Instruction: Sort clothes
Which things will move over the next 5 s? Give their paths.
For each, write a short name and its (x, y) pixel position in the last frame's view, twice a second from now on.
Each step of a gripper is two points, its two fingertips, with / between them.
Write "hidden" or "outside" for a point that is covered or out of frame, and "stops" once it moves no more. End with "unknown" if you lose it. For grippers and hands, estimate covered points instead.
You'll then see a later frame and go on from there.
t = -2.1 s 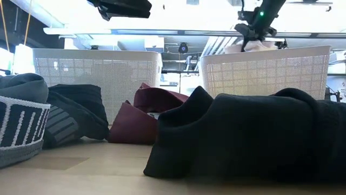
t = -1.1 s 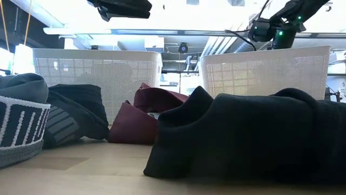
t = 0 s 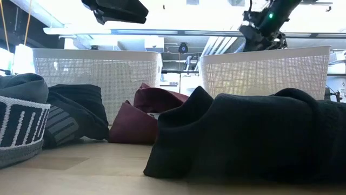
black socks with grey stripes: (71, 115) (71, 115) (71, 115) (71, 115) (71, 115) (71, 115) (71, 115) (71, 115) (66, 130) (71, 101) (108, 33)
grey socks with white pattern: (22, 119) (22, 119) (22, 119) (22, 119) (22, 119) (22, 119) (22, 119) (22, 119) (11, 115) stops
maroon garment: (150, 115) (150, 115) (150, 115) (150, 115) (150, 115) (150, 115) (150, 115) (150, 115) (157, 115) stops
robot's left gripper: (145, 18)/(147, 12) (144, 15)/(146, 8) (144, 12)/(146, 5) outside outside outside outside (89, 61)/(80, 57) (80, 149)/(72, 159) (94, 91)/(94, 91) (127, 6)/(128, 6)
robot's right gripper: (243, 56)/(250, 56) (234, 29)/(240, 31) outside outside outside outside outside outside outside outside outside

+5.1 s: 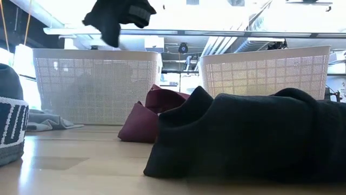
black socks with grey stripes: (118, 15) (117, 51) hidden hidden hidden hidden hidden hidden hidden hidden hidden
plain black garment: (250, 136) (250, 136) (250, 136) (250, 136) (250, 136) (250, 136) (250, 136) (248, 137) (242, 138) (236, 139) (236, 139)
white socks: hidden hidden hidden hidden hidden hidden hidden hidden hidden (293, 72) (245, 8)
robot's left gripper: (132, 3)/(133, 3) (130, 42)/(131, 43) (119, 84)/(121, 86) (115, 76)/(122, 79) (127, 26)/(132, 25) (141, 5)/outside (151, 5)/outside (158, 17)/(159, 7) stops
robot's right gripper: outside outside outside outside outside outside/(231, 6) outside outside (324, 135)/(324, 135) (284, 56)/(284, 56) outside

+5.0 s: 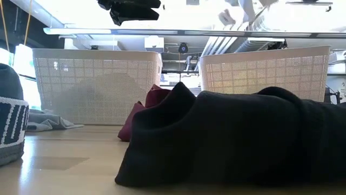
white socks: (244, 8) (253, 14) hidden hidden hidden hidden hidden hidden hidden hidden hidden
robot's left gripper: (159, 16)/(160, 5) (159, 16)/(159, 6) (159, 16)/(159, 6) (159, 16)/(159, 6) (159, 16)/(159, 6) (158, 17)/(158, 6) (158, 17)/(159, 6) (158, 16)/(159, 5) (178, 33)/(179, 29) (178, 118)/(182, 120) (163, 139)/(165, 142)
robot's right gripper: outside (256, 18)/(256, 18) (240, 79)/(240, 79) (245, 94)/(250, 94) (246, 77)/(253, 75) (245, 50)/(250, 47) (237, 22)/(241, 25) outside/(240, 8) (226, 27)/(223, 39) (211, 44)/(212, 54) (207, 46)/(210, 57)

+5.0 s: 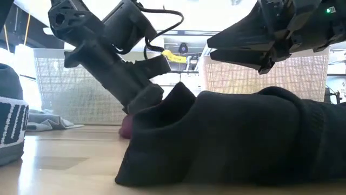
maroon garment: (156, 121) (150, 99) (153, 29) (132, 37) (115, 55) hidden hidden hidden hidden hidden hidden
robot's left gripper: (163, 139)/(165, 142) (167, 88)/(168, 88) outside outside (120, 45)/(120, 45) (121, 80)/(121, 80) (121, 86)/(123, 88) (121, 52)/(126, 53) (115, 88)/(119, 89) (118, 84)/(121, 84) (134, 32)/(135, 30)
robot's right gripper: (207, 46)/(210, 57) (207, 47)/(210, 57) (205, 49)/(209, 59) (201, 53)/(206, 63) (201, 53)/(206, 63) (202, 53)/(206, 63) (202, 57)/(206, 67) (202, 57)/(206, 67) (202, 57)/(206, 68) (201, 58)/(205, 69) (214, 12)/(214, 27)

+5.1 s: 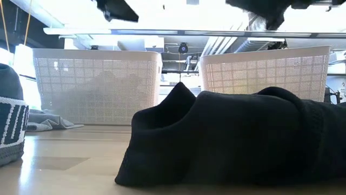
plain black garment: (236, 139) (236, 139) (236, 139) (239, 137) (255, 126) (241, 109) (219, 91) (217, 96) (184, 54) (145, 42) hidden
robot's left gripper: (139, 20)/(140, 16) outside outside (166, 3)/outside outside outside (217, 59)/(220, 61) (215, 72)/(216, 71) (194, 47)/(195, 47) (140, 15)/(141, 15) (118, 67)/(121, 67)
robot's right gripper: outside/(223, 4) outside (264, 53)/(226, 65) (311, 145)/(260, 132) (254, 146)/(253, 145) (214, 70)/(214, 70) (209, 51)/(209, 51) (211, 44)/(210, 46) outside outside/(251, 3) (247, 3)/(246, 12)

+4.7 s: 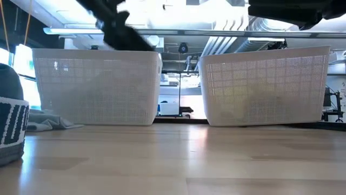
large white garment: hidden hidden hidden hidden hidden hidden hidden hidden hidden (305, 100) (285, 88)
robot's left gripper: (131, 39)/(132, 39) (112, 61)/(118, 62) (116, 53)/(121, 52) (115, 96)/(118, 96) (118, 53)/(119, 52) (130, 1)/outside (135, 9)/(134, 6) (139, 22)/(138, 19) stops
robot's right gripper: (249, 2)/(248, 11) (247, 5)/(247, 13) (247, 10)/(247, 19) (247, 10)/(247, 19) (248, 11)/(247, 19) (254, 9)/(248, 24) outside outside outside outside outside

